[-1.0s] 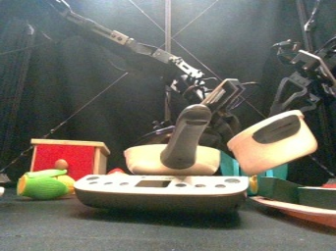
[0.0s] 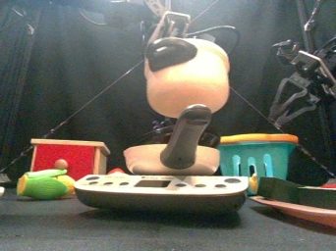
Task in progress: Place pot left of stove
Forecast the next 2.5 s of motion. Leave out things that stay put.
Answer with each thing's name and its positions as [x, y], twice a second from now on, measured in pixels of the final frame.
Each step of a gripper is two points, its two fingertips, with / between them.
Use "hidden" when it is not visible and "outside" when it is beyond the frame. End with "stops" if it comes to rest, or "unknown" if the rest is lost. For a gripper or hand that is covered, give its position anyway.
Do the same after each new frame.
cream pot with dark handles: [187, 78] [104, 95] [46, 108] [15, 137] [17, 177] [21, 177]
left gripper: [184, 74]/[190, 73] [105, 90]/[112, 90] [50, 101]/[57, 102] [22, 128]/[30, 128] [22, 165]/[30, 166] [25, 165]/[34, 166]
right gripper: [269, 121]/[276, 127] [268, 121]/[275, 127] [266, 125]/[273, 130] [263, 129]/[269, 133] stops

